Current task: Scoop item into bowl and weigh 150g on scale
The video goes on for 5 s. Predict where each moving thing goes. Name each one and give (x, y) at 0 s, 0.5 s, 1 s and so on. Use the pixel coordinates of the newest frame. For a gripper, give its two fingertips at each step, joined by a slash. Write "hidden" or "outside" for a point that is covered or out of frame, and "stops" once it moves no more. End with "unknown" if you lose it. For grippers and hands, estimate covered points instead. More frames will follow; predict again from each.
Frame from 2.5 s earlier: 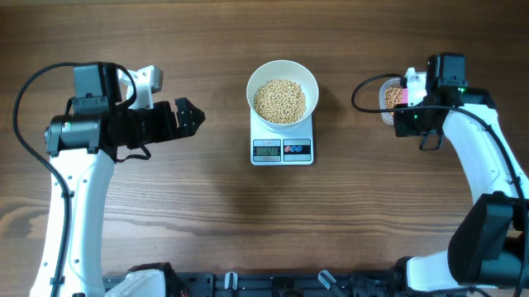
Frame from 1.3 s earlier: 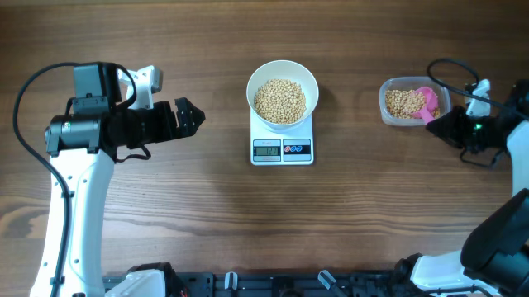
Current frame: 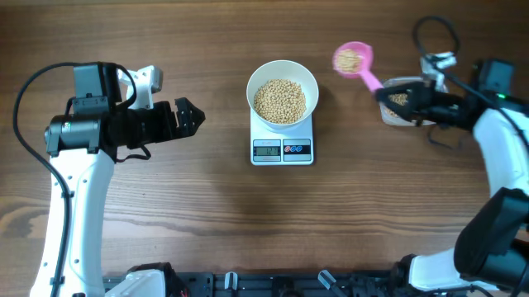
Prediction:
pink scoop: (360, 68) (315, 73) (294, 77) (297, 80) (299, 84) (303, 82) (302, 81) (300, 81) (296, 84) (291, 88) (290, 88)
robot's right gripper: (373, 93)/(373, 93) (326, 94)/(327, 94) (315, 100)/(315, 100) (310, 106)/(310, 106) (315, 108)/(316, 108) (320, 106)/(320, 106) (321, 105)/(321, 105) (316, 107)/(316, 107) (316, 108)/(316, 108) (310, 112)/(311, 112) (311, 112)/(311, 111)

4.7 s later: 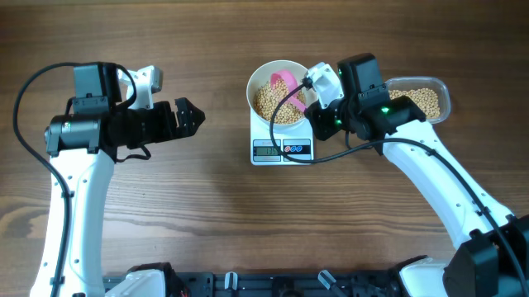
pink scoop: (288, 89) (290, 87) (292, 86) (294, 84) stops

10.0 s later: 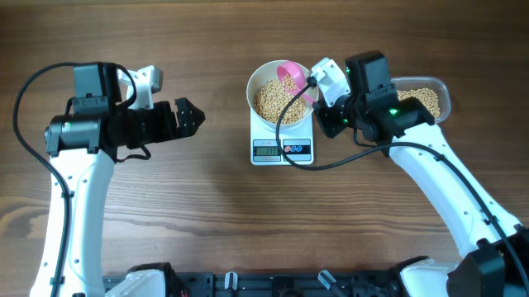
pink scoop: (295, 82) (293, 79) (292, 82) (292, 82) (292, 84) (292, 86) (293, 84) (291, 82) (294, 76) (337, 55) (409, 39)
robot's right gripper: (316, 106)/(316, 106) (314, 105)/(314, 104) (312, 107)/(312, 107) (312, 107)/(312, 107) (313, 109)/(313, 108) (314, 110)/(314, 110) (314, 109)/(314, 109) (309, 107)/(309, 106) (310, 105)/(311, 105) (346, 80)/(346, 80) (418, 70)/(418, 71)

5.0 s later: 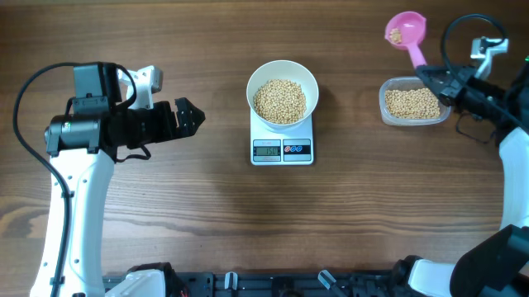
pink scoop: (409, 39) (436, 80) (445, 97) (441, 97) (438, 95) (437, 94) (436, 94) (436, 94) (433, 93) (421, 91) (417, 101)
robot's left gripper: (168, 123)/(204, 116) (168, 123)/(204, 116) (168, 123)/(204, 116) (168, 123)/(204, 116) (168, 119)/(203, 112) (171, 121)/(206, 114) (182, 134)/(214, 133) (189, 137)/(219, 141) stops
robot's right gripper: (418, 70)/(418, 71) (440, 104)/(441, 104) (449, 121)/(449, 121) (446, 122)/(446, 122) (443, 119)/(443, 119) (442, 119)/(442, 119) (442, 118)/(442, 119) (442, 118)/(442, 118) (441, 117)/(441, 117) (430, 114)/(430, 114) (420, 130)/(421, 130)

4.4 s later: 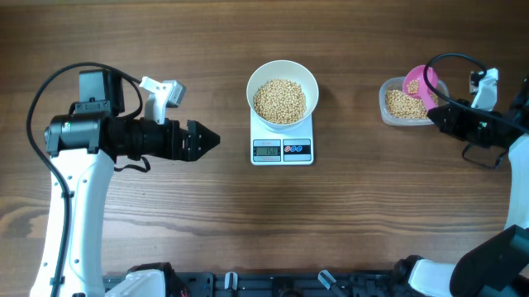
pink scoop: (422, 89) (418, 99) (422, 100) hidden (425, 91) (427, 92) (424, 94) (419, 104) (417, 111) stops
robot's right gripper: (430, 114)/(430, 114) (424, 128)/(425, 128) (429, 121)/(429, 121) (440, 115)/(440, 115) (428, 114)/(428, 114) (429, 115)/(430, 115) (428, 115)/(428, 115) (410, 114)/(446, 114) (411, 120)/(460, 127) (412, 157)/(460, 173) (413, 158)/(461, 174)

